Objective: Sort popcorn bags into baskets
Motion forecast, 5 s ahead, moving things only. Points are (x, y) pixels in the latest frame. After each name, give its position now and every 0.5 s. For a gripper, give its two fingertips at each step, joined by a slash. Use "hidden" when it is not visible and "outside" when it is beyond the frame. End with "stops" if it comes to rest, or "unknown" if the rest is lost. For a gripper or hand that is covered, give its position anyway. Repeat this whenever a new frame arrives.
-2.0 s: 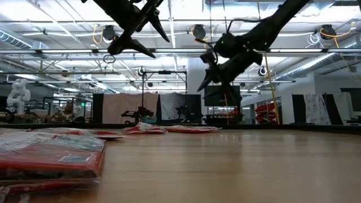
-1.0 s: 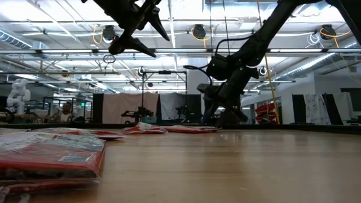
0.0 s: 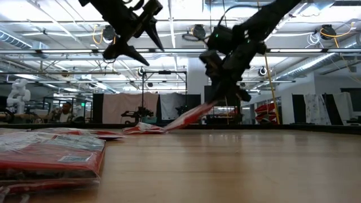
red popcorn bag: (191, 117) (197, 106) (198, 92) (192, 50) (196, 19) (198, 10) (201, 3) (200, 2) hidden hidden hidden
robot's left gripper: (149, 65)/(163, 51) (165, 70)/(174, 51) (164, 71)/(172, 51) (172, 45)/(174, 25) (172, 28)/(168, 10) (181, 7)/outside outside outside outside outside outside
robot's right gripper: (209, 109)/(209, 109) (216, 83)/(216, 83) (209, 66)/(209, 66) (205, 30)/(205, 30) outside outside outside outside outside outside/(237, 5) outside/(238, 11)

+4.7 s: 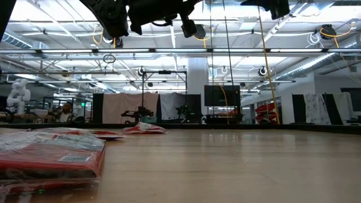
robot's left gripper: outside outside outside outside outside outside (177, 1)/outside (178, 2)/outside (178, 4)/outside (143, 60)/(156, 47) (124, 90)/(144, 78)
robot's right gripper: outside/(240, 10) outside/(236, 12) outside/(231, 7) outside outside outside outside outside outside outside outside/(297, 4)

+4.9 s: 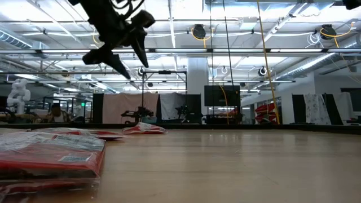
red popcorn bag: (144, 129) (144, 129) (148, 129) (157, 130) (167, 130) (170, 130) (173, 130) (187, 130) (191, 131) (194, 132) (200, 132)
robot's left gripper: (130, 79)/(147, 68) (134, 104)/(153, 94) (144, 125)/(156, 120) (158, 121)/(158, 120) (174, 71)/(174, 70) (167, 86)/(173, 80) (159, 128)/(180, 114) (174, 135)/(175, 134) (167, 104)/(168, 103) (158, 123)/(165, 123) (173, 132)/(174, 132)
robot's right gripper: outside/(302, 3) outside/(292, 7) outside/(290, 8) outside/(290, 8) outside/(284, 12) outside/(282, 11) outside/(287, 9) outside/(287, 10) (286, 3)/(291, 17) (289, 5)/(295, 19) (290, 10)/(296, 24)

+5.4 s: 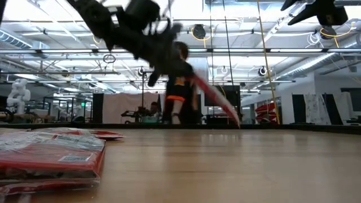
red popcorn bag: (215, 97) (213, 47) (218, 23) (212, 12) (196, 17) (203, 9) (211, 5) (224, 6) (240, 2) (232, 2) (218, 2)
robot's left gripper: (194, 72)/(194, 72) (193, 26)/(193, 26) (193, 1)/(193, 1) outside outside outside outside outside outside outside (189, 4)/outside
robot's right gripper: (281, 18)/(287, 30) (260, 3)/(265, 20) outside/(244, 7) outside outside outside outside/(208, 9) outside outside outside outside

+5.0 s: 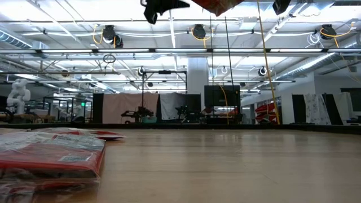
red popcorn bag: (218, 2) (221, 1) (223, 2) (215, 6) (202, 10) (190, 13) (185, 17) (183, 21) (180, 24) hidden hidden
robot's left gripper: (189, 4)/outside outside outside (197, 1)/outside (176, 17)/(176, 15) (164, 21)/(164, 19) (149, 20)/(148, 17) (144, 22)/(143, 19) (149, 27)/(149, 24) (151, 42)/(154, 26) outside
robot's right gripper: outside outside outside outside outside outside outside/(210, 11) (193, 13)/(193, 29) (200, 28)/(200, 33) (222, 20)/(222, 22) outside

